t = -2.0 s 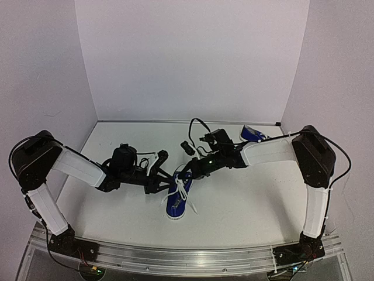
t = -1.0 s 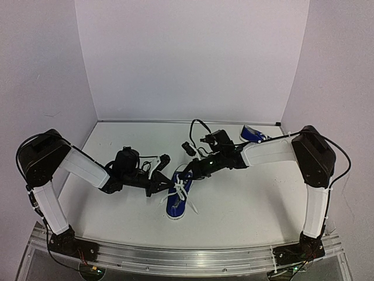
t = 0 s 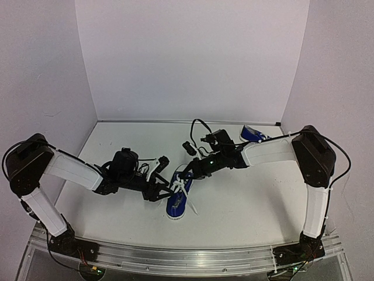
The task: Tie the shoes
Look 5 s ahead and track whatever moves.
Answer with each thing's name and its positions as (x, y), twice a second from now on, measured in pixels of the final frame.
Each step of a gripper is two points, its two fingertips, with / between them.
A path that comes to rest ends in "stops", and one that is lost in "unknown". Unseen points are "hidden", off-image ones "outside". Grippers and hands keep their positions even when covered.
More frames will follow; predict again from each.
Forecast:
left gripper: (174, 193)/(170, 184) (179, 193)/(176, 187) (186, 195)/(185, 192) (198, 200)/(197, 198) (195, 194)/(193, 186) (189, 185)/(186, 174) (178, 179)/(177, 174) stops
right gripper: (179, 177)/(181, 179) (179, 176)/(180, 178) (176, 177)/(178, 178) (173, 177)/(174, 178) (177, 164)/(178, 168) (181, 157)/(182, 159) (183, 185)/(184, 187) (187, 199)/(188, 201) (190, 200)/(191, 202) (192, 197)/(193, 198) (194, 193)/(195, 195)

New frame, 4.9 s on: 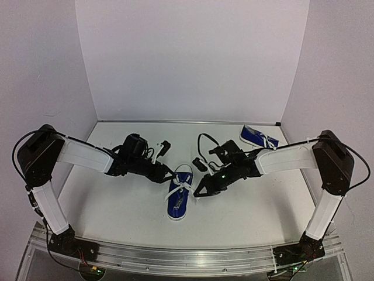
left gripper: (176, 177)/(176, 175) (176, 178)/(176, 176) (176, 178)/(176, 177) (178, 178)/(178, 176) (181, 177)/(181, 175) (180, 180)/(180, 178) (177, 179)/(176, 177) (173, 178)/(173, 176) (170, 177)/(170, 175) (167, 177)/(167, 175) (178, 185)/(175, 177)
right gripper: (193, 194)/(195, 196) (194, 189)/(195, 191) (195, 184)/(196, 185) (198, 193)/(199, 195) (198, 194)/(199, 196) (198, 192)/(199, 194) (199, 191)/(200, 193) (200, 190)/(201, 192) (201, 189)/(202, 191) (202, 191)/(203, 193) (199, 189)/(200, 191)

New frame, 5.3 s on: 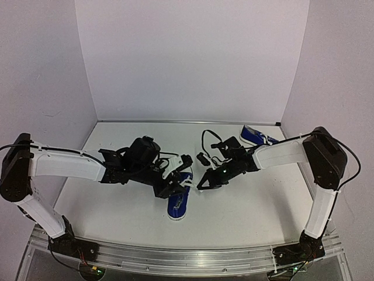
left gripper: (185, 191)/(181, 179) (187, 194)/(185, 188) (190, 191)/(188, 187) (186, 190)/(185, 185) (183, 185)/(181, 177) (180, 181)/(177, 170) (168, 194)/(166, 189) (165, 199)/(164, 197) (160, 195)/(160, 193) (157, 190)/(157, 189) (156, 187)/(156, 186)
right gripper: (197, 187)/(198, 189) (197, 188)/(198, 190) (197, 188)/(198, 190) (197, 188)/(198, 190) (197, 188)/(198, 190) (196, 188)/(198, 190) (196, 190)/(197, 192) (197, 188)/(198, 189) (197, 186)/(198, 188) (193, 189)/(194, 190) (188, 193)/(189, 194)

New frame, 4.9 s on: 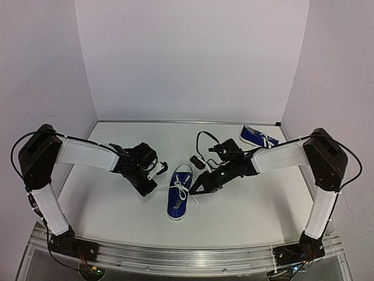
left gripper: (156, 187)/(156, 186) (156, 188)/(156, 186) (155, 188)/(155, 186) (158, 191)/(158, 189) (160, 194)/(160, 192) (174, 173)/(173, 171) (183, 178)/(182, 176) (179, 177)/(179, 175) (170, 175)/(170, 173) (165, 175)/(165, 173) (165, 172)/(165, 170)
right gripper: (188, 193)/(189, 194) (183, 192)/(186, 195) (179, 192)/(181, 195) (187, 187)/(189, 190) (197, 182)/(199, 184) (198, 185)/(199, 187) (198, 188)/(199, 190) (198, 189)/(199, 191) (200, 189)/(201, 191) (200, 186)/(201, 188) (199, 179)/(201, 181)

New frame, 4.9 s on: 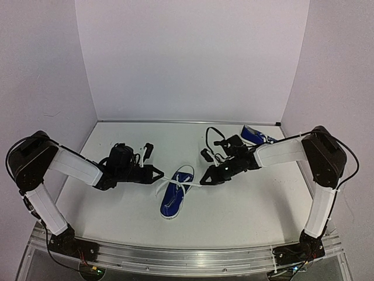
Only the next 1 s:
left gripper: (164, 175)/(164, 173) (168, 155)/(168, 152) (153, 146)/(153, 144)
right gripper: (199, 183)/(200, 184) (200, 158)/(201, 160) (224, 139)/(224, 142)

